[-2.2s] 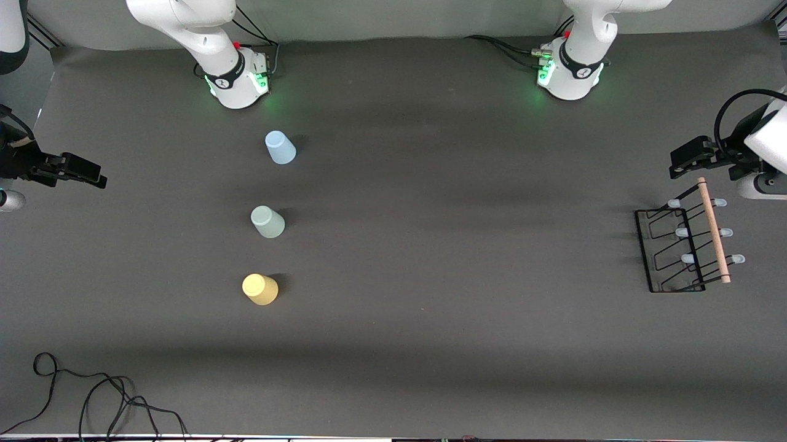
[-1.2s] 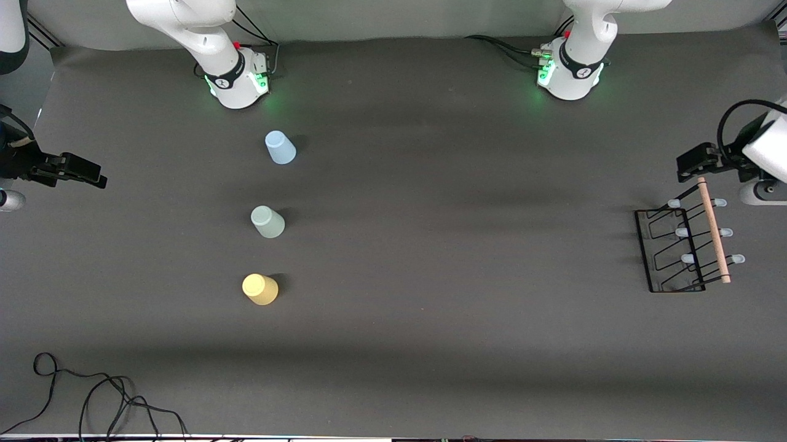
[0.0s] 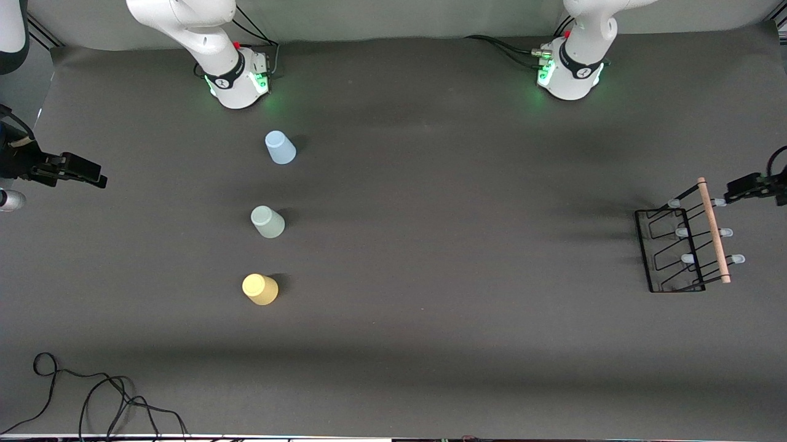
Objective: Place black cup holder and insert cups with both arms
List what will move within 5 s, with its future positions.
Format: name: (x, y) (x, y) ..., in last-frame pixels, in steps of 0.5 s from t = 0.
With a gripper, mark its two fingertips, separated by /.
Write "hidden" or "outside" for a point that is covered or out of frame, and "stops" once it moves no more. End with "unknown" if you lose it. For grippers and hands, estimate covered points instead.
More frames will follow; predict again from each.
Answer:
black wire cup holder with wooden handle: (686, 242) (686, 242) (686, 242) (686, 242) (696, 241) (692, 238) (628, 234) (563, 230) (432, 222) (370, 203) (370, 215)
robot's left gripper: (730, 199)/(778, 201) (711, 219)/(754, 221) (699, 223)/(739, 226) (697, 227)/(728, 228) (709, 229)/(716, 229) (761, 214)/(769, 214) (764, 210)/(773, 210) (588, 209)/(596, 209) (422, 191)/(430, 191) (361, 166)/(368, 167) (359, 188)/(366, 189)
robot's right gripper: (58, 182)/(104, 184) (58, 182)/(104, 184) (58, 182)/(104, 184) (58, 182)/(104, 184) (58, 182)/(104, 184) (58, 182)/(104, 184) (59, 180)/(105, 182) (59, 180)/(105, 182) (59, 180)/(105, 182) (86, 185)/(128, 188) (174, 200)/(212, 207)

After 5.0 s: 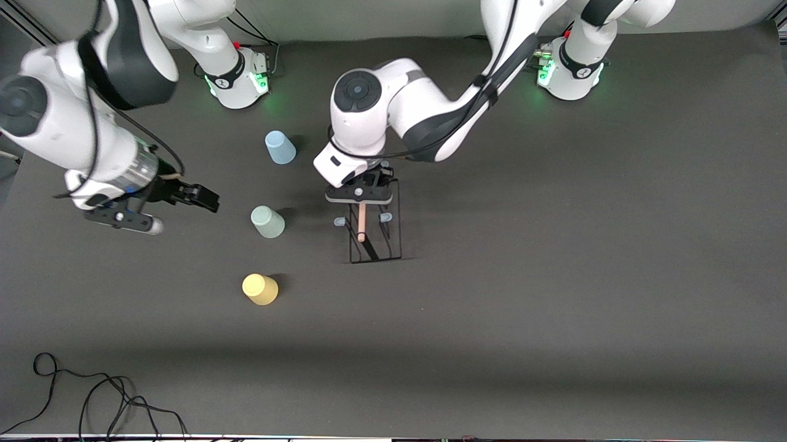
pale green cup: (268, 221) (268, 221) (268, 221) (267, 221) (270, 217) (280, 208) (289, 198) (325, 189) (333, 190) stops
robot's left gripper: (358, 190)/(364, 190) (349, 199)/(355, 199) (345, 200)/(362, 202) (373, 213)/(415, 211) (504, 194)/(556, 192) (630, 207)/(685, 206) (672, 209)/(727, 208) (669, 211)/(724, 212) (667, 213)/(722, 212) (659, 211)/(713, 209) (661, 212)/(715, 210)
robot's right gripper: (178, 201)/(216, 209) (207, 218)/(241, 225) (232, 222)/(264, 228) (240, 219)/(270, 225) (250, 219)/(272, 224) (250, 215)/(272, 219) (273, 193)/(296, 200) (309, 182)/(332, 190) (318, 184)/(341, 192) (314, 186)/(346, 196) (260, 221)/(295, 227)

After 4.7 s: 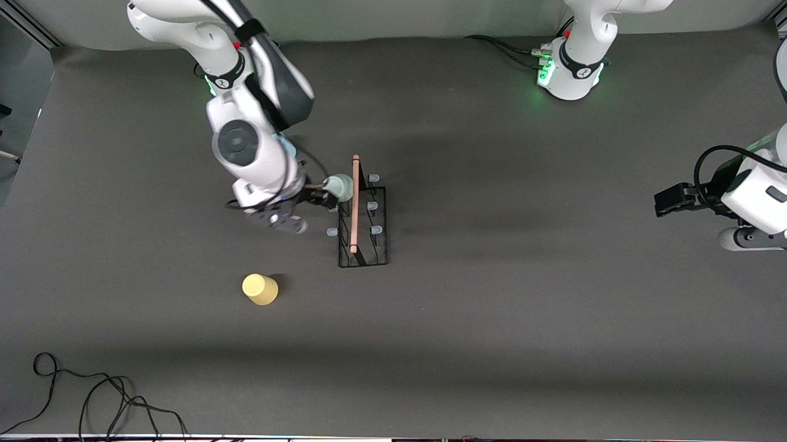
yellow cup: (261, 289) (261, 289) (261, 289) (261, 289) (269, 279) (285, 260) (301, 246) (315, 243) (330, 240) (337, 238) (337, 238)
robot's left gripper: (660, 212)/(714, 209) (661, 211)/(716, 210) (663, 212)/(718, 210) (673, 210)/(729, 210) (692, 200)/(749, 200) (690, 185)/(746, 187) (685, 187)/(740, 189) (684, 190)/(738, 189) (681, 190)/(735, 190) (669, 194)/(723, 194) (669, 194)/(722, 195)
robot's right gripper: (296, 198)/(330, 206) (237, 247)/(271, 253) (225, 283)/(259, 288) (235, 292)/(268, 297) (241, 288)/(269, 291) (241, 270)/(265, 274) (294, 237)/(318, 245) (312, 227)/(336, 236) (308, 226)/(341, 238) (233, 194)/(273, 206) (138, 181)/(184, 191)

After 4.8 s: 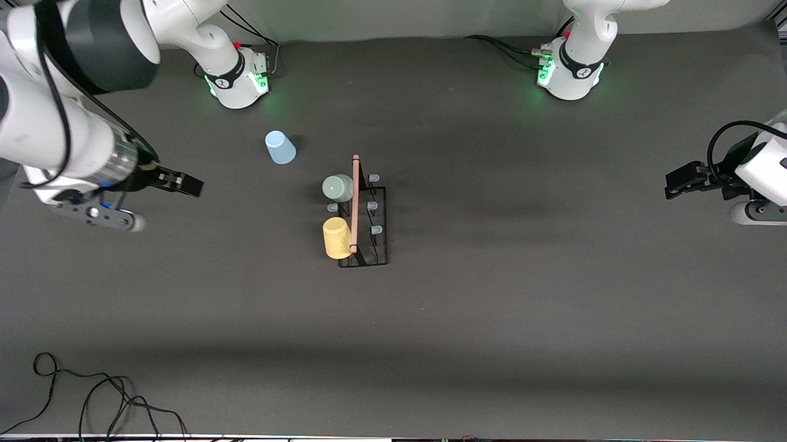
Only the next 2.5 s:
robot's right gripper: (152, 181)/(197, 192) (126, 184)/(173, 192) (116, 187)/(161, 194) (77, 198)/(123, 198) stops

